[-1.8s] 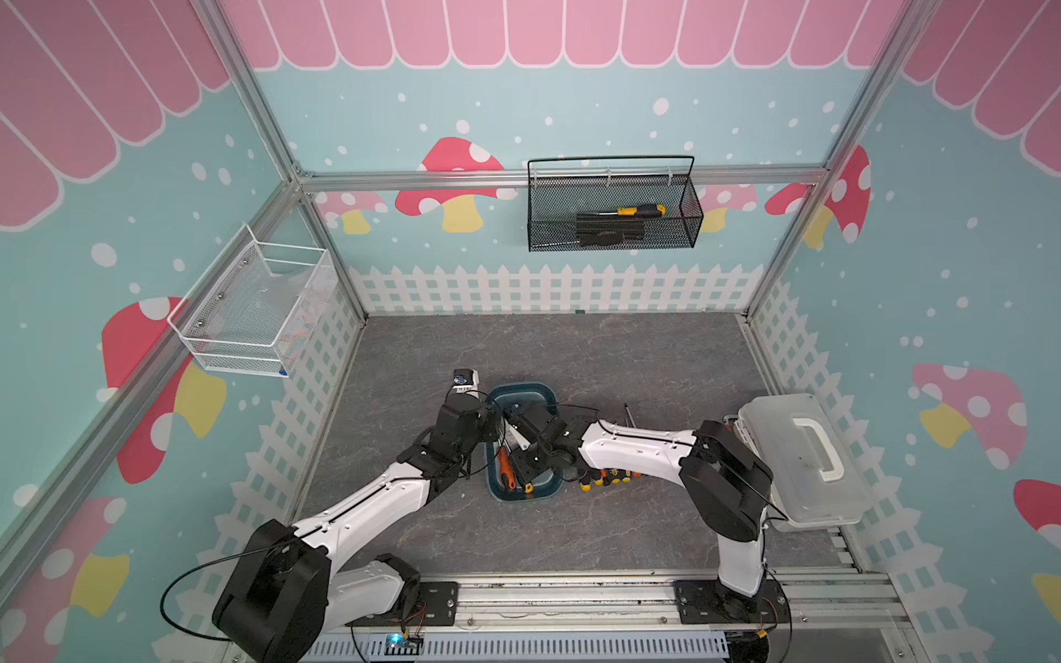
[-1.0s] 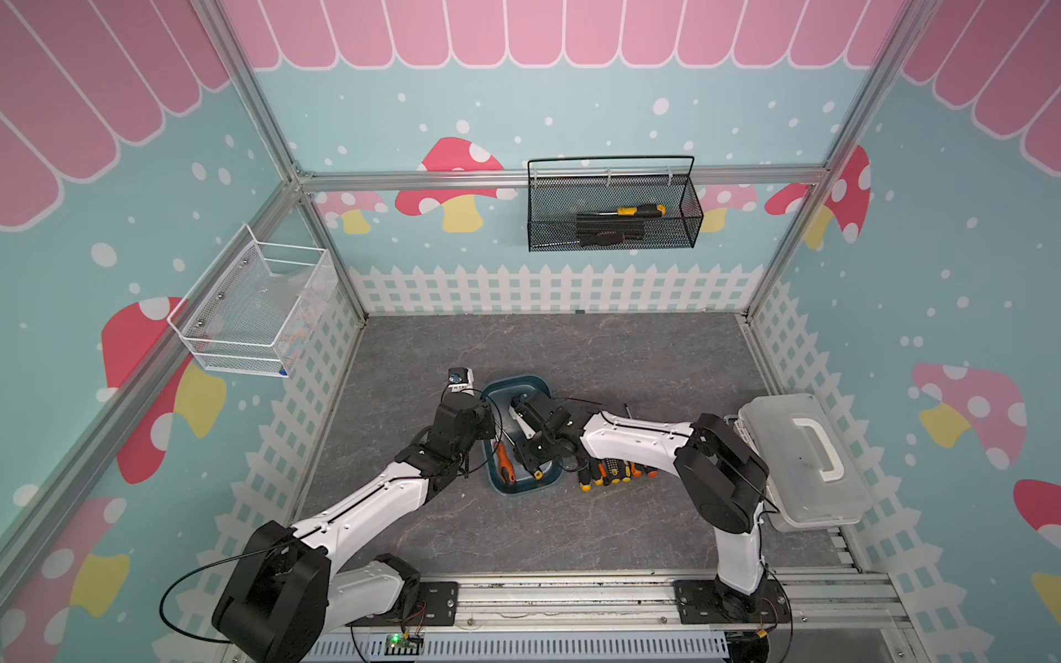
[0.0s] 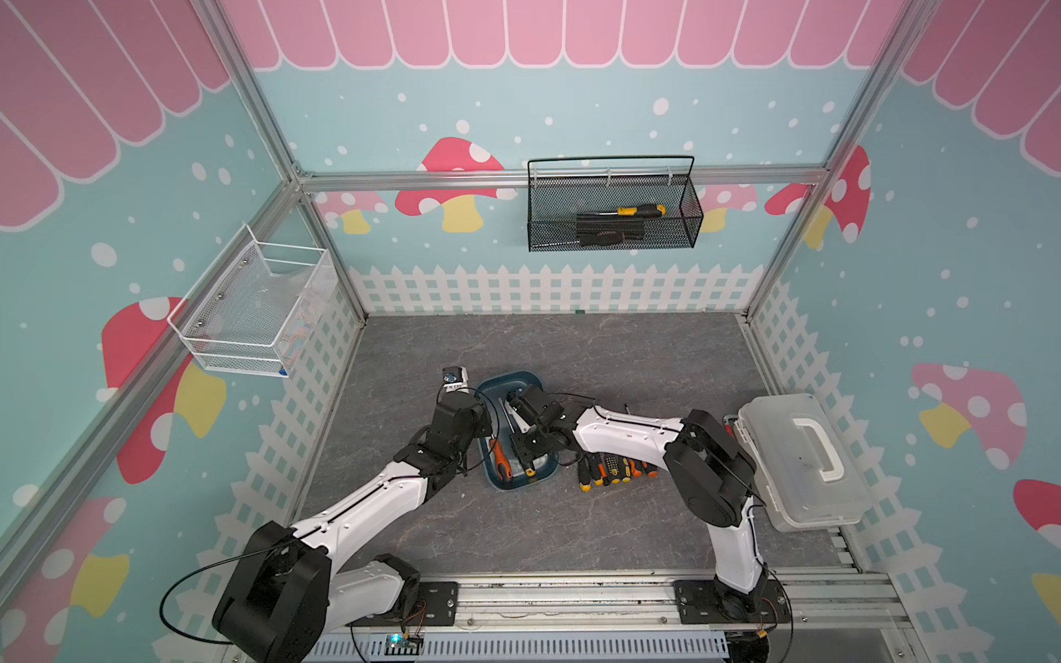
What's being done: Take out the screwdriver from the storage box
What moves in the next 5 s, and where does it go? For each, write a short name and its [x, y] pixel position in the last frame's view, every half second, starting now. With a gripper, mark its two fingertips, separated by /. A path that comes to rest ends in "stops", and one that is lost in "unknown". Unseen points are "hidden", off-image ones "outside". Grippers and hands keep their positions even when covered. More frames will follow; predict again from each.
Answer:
black screwdriver with yellow cap: [516, 441] [552, 433] [588, 425] [632, 419] [654, 429] [659, 436] stops
robot's right gripper: [517, 449]/[523, 446] [526, 448]/[532, 446] [543, 434]/[549, 431] [627, 430]/[634, 429] [651, 437]/[657, 436] [656, 445]/[663, 445] [654, 447]/[660, 448] [653, 446]/[659, 447] [652, 446]/[659, 446] [650, 443]/[658, 444] [650, 435]/[658, 436]

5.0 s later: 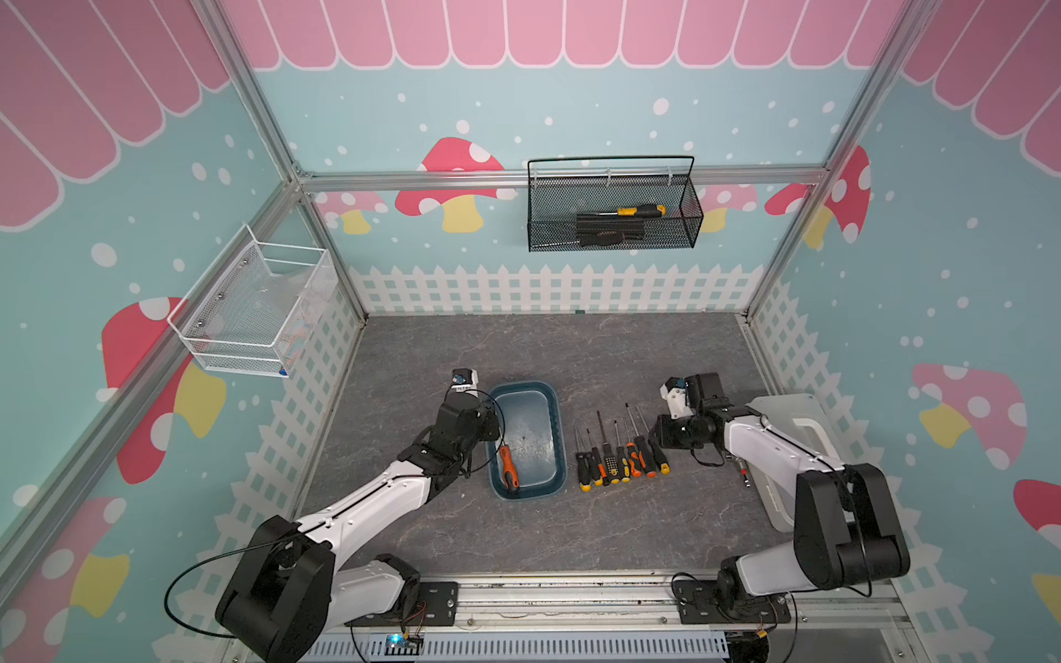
orange-handled screwdriver: [506, 454] [506, 454] [506, 454] [506, 454] [506, 454] [504, 454] [505, 453] [505, 450] [510, 445] [516, 441] [519, 434]
robot's right gripper: [650, 435]/[658, 436] [634, 418]/[643, 418] [566, 446]/[575, 443] [521, 446]/[533, 440] [512, 457]/[526, 450] [503, 460]/[518, 453] [499, 461]/[515, 454] [500, 457]/[512, 452] [509, 450]/[516, 448] stops

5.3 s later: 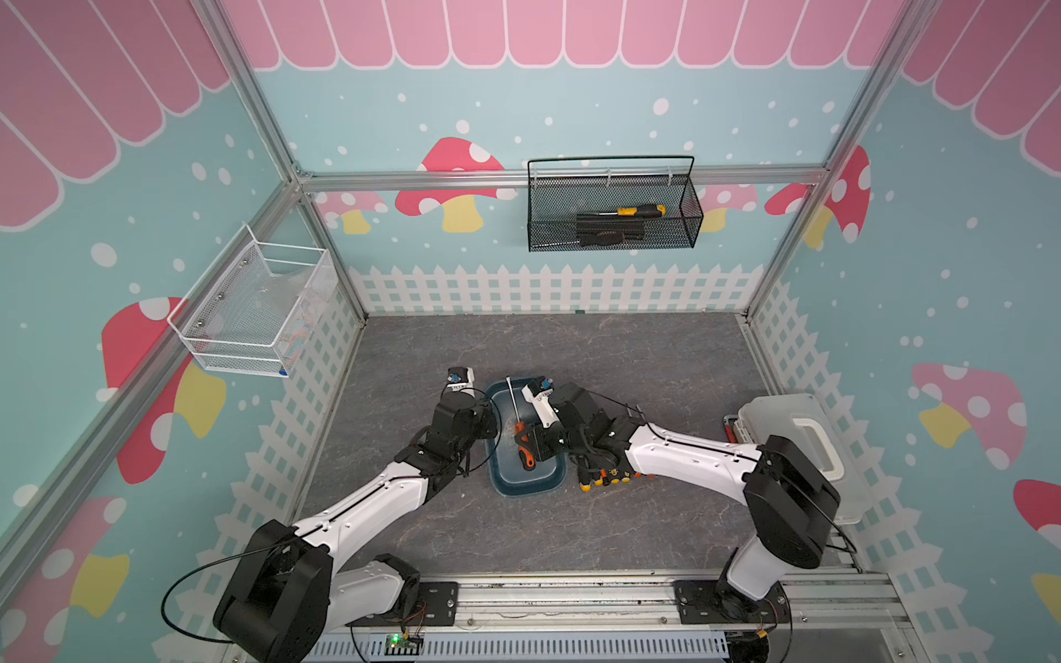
orange-handled screwdriver: [521, 429] [592, 401] [657, 413] [665, 421] [673, 429] stops
robot's right gripper: [518, 437]/[524, 435] [590, 413]/[597, 411] [655, 427]/[662, 426] [671, 436]/[678, 435] [671, 438]/[678, 438] [669, 442]/[676, 442] [668, 441]/[675, 440] [665, 440]/[672, 440] [664, 440]/[674, 440] [663, 438]/[675, 438] [665, 421]/[679, 420]

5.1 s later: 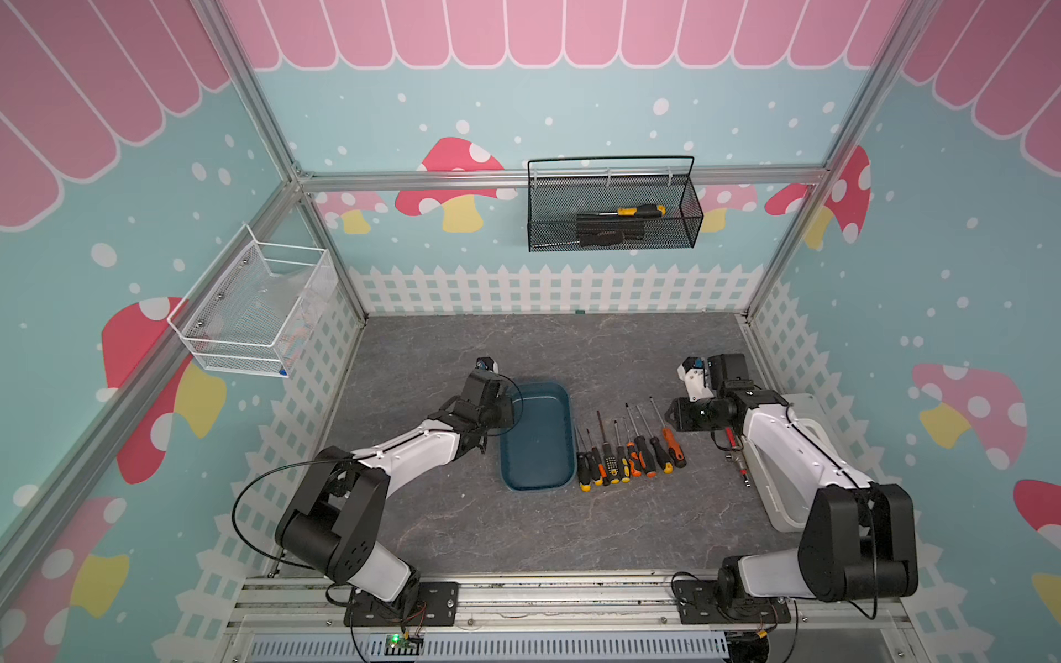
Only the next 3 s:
robot's left gripper: [503, 404]/[505, 404] [505, 413]/[507, 413] [496, 415]/[513, 415] [429, 403]/[469, 391] [375, 420]/[411, 396] [375, 416]/[413, 397] [403, 399]/[443, 393]
robot's right gripper: [667, 417]/[681, 417] [668, 418]/[684, 418] [672, 419]/[689, 418] [672, 410]/[712, 406] [666, 415]/[704, 404] [657, 410]/[693, 395] [667, 403]/[706, 393]

